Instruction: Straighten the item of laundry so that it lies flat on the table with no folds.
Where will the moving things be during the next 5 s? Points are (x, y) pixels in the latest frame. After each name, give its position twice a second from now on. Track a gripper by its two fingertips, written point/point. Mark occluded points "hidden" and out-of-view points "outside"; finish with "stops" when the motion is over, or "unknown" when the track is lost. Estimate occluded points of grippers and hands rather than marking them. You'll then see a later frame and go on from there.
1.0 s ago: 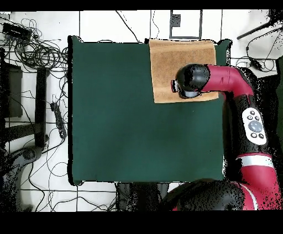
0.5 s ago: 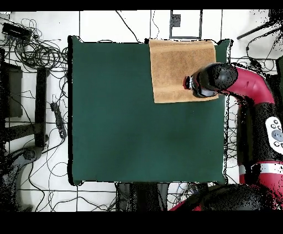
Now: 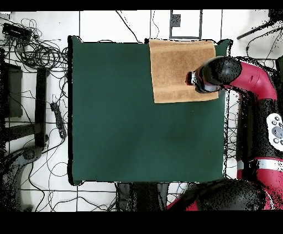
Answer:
gripper: (190, 82)/(198, 83) (184, 78)/(193, 78) (178, 77)/(186, 77) (175, 80)/(183, 81) (175, 80)/(183, 81) (175, 81)/(183, 81) (176, 86)/(184, 86) (175, 95)/(183, 95) (174, 99)/(182, 99) (174, 101)/(182, 101) (173, 105)/(181, 104)

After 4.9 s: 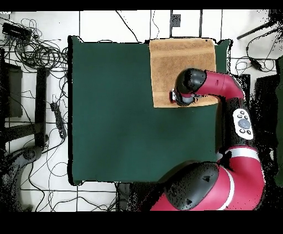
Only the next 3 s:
gripper: (174, 103)/(182, 103) (173, 106)/(181, 106) (172, 117)/(180, 117) (176, 132)/(185, 132) (188, 116)/(198, 117) (192, 93)/(201, 94) (196, 68)/(205, 68)

